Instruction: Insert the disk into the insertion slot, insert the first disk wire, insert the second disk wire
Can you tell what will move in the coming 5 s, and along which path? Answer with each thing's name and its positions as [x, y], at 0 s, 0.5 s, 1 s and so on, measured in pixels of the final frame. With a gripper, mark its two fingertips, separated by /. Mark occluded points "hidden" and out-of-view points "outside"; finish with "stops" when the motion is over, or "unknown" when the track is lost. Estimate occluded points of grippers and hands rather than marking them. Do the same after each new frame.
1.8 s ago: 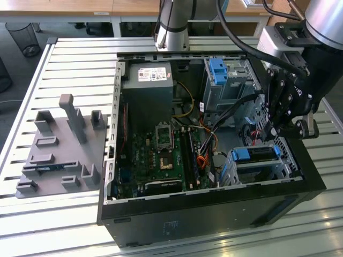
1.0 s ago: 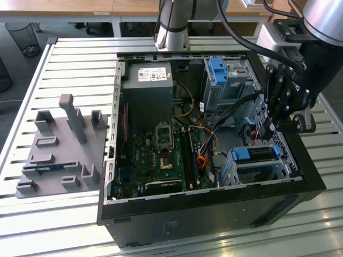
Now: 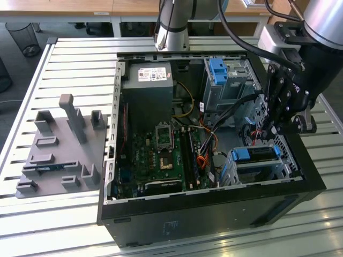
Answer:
gripper: [270, 127]/[272, 130] [269, 126]/[272, 132] [269, 126]/[272, 133] [270, 126]/[273, 133] [270, 127]/[273, 133] [271, 129]/[272, 131] [271, 129]/[272, 131] [271, 129]/[273, 132] [271, 130]/[273, 133] [271, 133]/[273, 135] [272, 134]/[273, 137]

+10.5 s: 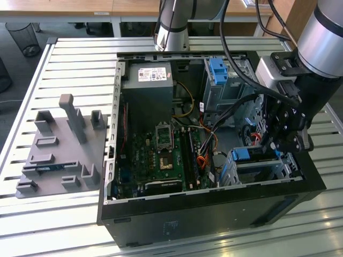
gripper: [271, 139]/[273, 144] [271, 137]/[275, 143] [272, 137]/[275, 140] [274, 138]/[274, 138] [274, 137]/[274, 138] [274, 137]/[274, 137] [275, 136]/[275, 136] [276, 134]/[276, 134] [273, 134]/[273, 134] [267, 135]/[267, 135] [265, 134]/[266, 134]

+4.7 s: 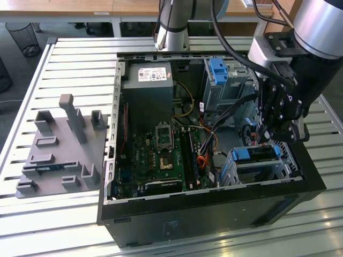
gripper: [266, 135]/[266, 136] [266, 133]/[266, 133] [264, 132]/[265, 132] [262, 131]/[262, 131] [259, 127]/[259, 128] [257, 126]/[257, 126] [255, 124]/[255, 124] [253, 123]/[255, 127] stops

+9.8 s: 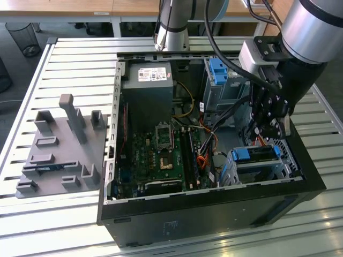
gripper: [253, 131]/[255, 133] [254, 132]/[256, 134] [256, 135]/[258, 137] [258, 137]/[259, 139] [259, 138]/[260, 140] [259, 139]/[260, 141] [260, 141]/[261, 143] stops

